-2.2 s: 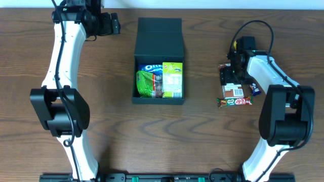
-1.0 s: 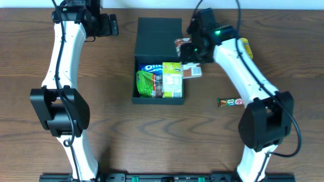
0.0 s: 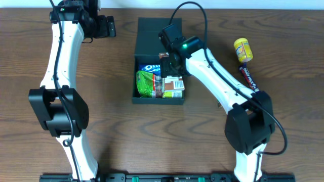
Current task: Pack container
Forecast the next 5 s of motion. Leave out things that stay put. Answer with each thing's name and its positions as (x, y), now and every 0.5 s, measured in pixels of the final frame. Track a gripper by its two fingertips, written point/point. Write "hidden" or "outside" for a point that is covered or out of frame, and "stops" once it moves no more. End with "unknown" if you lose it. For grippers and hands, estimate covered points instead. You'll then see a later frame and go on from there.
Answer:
brown snack carton: (172, 72) (172, 74) (172, 76) stops
right gripper: (161, 70)/(181, 68) (159, 70)/(183, 69) (160, 65)/(181, 64) (163, 57)/(178, 55) (164, 60)/(174, 60) (165, 63)/(169, 65) (165, 64)/(167, 67) (164, 65)/(166, 67) (164, 65)/(165, 67) (169, 59)/(169, 61) (177, 49)/(177, 51)

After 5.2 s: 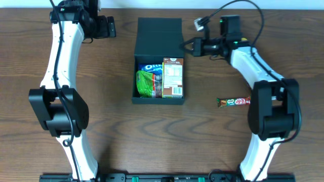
yellow candy bottle: (243, 50) (243, 50) (243, 50) (243, 50) (243, 50) (244, 49) (245, 38) (217, 39) (172, 53) (155, 68) (155, 80)
left gripper: (115, 36)/(113, 17) (115, 36)/(113, 17) (115, 36)/(113, 17) (115, 36)/(113, 17) (115, 36)/(113, 17) (115, 36)/(113, 17) (115, 36)/(113, 17) (114, 36)/(112, 17) (111, 36)/(109, 17) (108, 36)/(105, 16) (106, 35)/(104, 16)
right gripper: (180, 45)/(181, 48) (212, 40)/(223, 40) (236, 40)/(251, 39) (242, 49)/(256, 47) (239, 54)/(254, 52) (239, 55)/(253, 52) (240, 44)/(253, 41) (214, 45)/(226, 41) (170, 58)/(181, 51) (150, 69)/(163, 65) (147, 73)/(164, 70)

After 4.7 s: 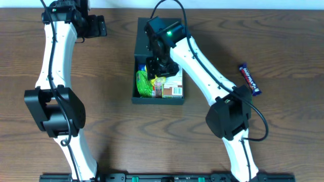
yellow candy bottle: (156, 75) (154, 84) (154, 84) (154, 84) (154, 84) hidden hidden hidden (155, 84) stops
right gripper: (149, 74)/(163, 71) (145, 72)/(165, 70) (148, 73)/(162, 73) (152, 83)/(156, 88) (150, 84)/(155, 90) (150, 90)/(155, 96) (184, 82)/(194, 84) (218, 73)/(233, 72) (239, 69)/(256, 67) (240, 74)/(257, 72) (241, 78)/(257, 75)

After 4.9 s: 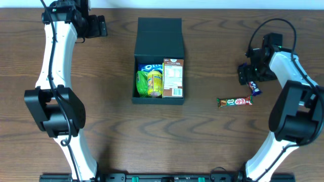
blue Dairy Milk chocolate bar: (250, 79) (250, 79) (247, 80) (240, 75) (195, 68) (150, 62) (145, 68) (140, 75) (138, 77) stops
left gripper: (106, 35)/(104, 16) (106, 35)/(104, 16) (106, 35)/(104, 16) (106, 35)/(104, 16) (100, 35)/(97, 16) (95, 35)/(91, 16) stops
right gripper: (241, 78)/(257, 75) (239, 79)/(255, 76) (243, 78)/(249, 75) (237, 69)/(243, 67) (191, 61)/(198, 60) (145, 54)/(153, 53) (150, 54)/(159, 53) (155, 54)/(165, 53) (189, 60)/(202, 62) (207, 80)/(228, 90) (212, 90)/(235, 104)

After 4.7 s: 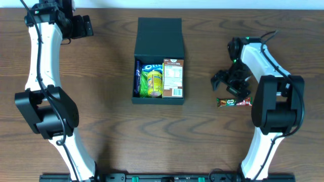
red and green KitKat bar: (234, 102) (234, 102) (235, 100) (235, 99) (235, 99) (235, 99) (235, 100) (231, 88) (225, 68) (198, 52) (157, 54)
right gripper: (214, 88)/(239, 101) (212, 92)/(233, 107) (213, 87)/(236, 103) (219, 83)/(242, 103) (229, 86)/(247, 111) (235, 88)/(248, 115) (239, 93)/(246, 112) (238, 82)/(242, 95) (231, 62)/(235, 71) (202, 46)/(205, 53) (158, 45)/(159, 53)

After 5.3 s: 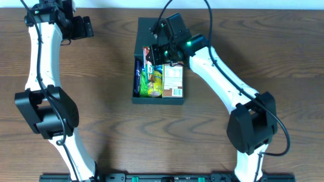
red and green KitKat bar: (148, 65) (149, 75) (144, 77) (143, 78) stops
dark green box with hinged lid: (158, 62) (158, 62) (158, 62) (158, 62) (158, 62) (158, 62) (158, 62) (158, 62) (158, 61) (157, 59) (155, 54)
left gripper: (93, 36)/(89, 17) (93, 36)/(89, 17) (93, 36)/(89, 17) (99, 34)/(96, 15) (106, 31)/(103, 14) (117, 35)/(114, 24) (130, 42)/(128, 40) (132, 48)/(131, 45) (134, 50)/(133, 47) (131, 49)/(130, 45) (129, 43)/(128, 39)
right gripper: (148, 53)/(149, 60) (149, 61)/(150, 69) (142, 64)/(144, 72) (167, 53)/(170, 51) (193, 43)/(197, 29) (201, 41)/(204, 29) (196, 45)/(198, 43) (189, 51)/(191, 48) (183, 51)/(185, 47) (180, 47)/(180, 43) (179, 42)/(179, 37)

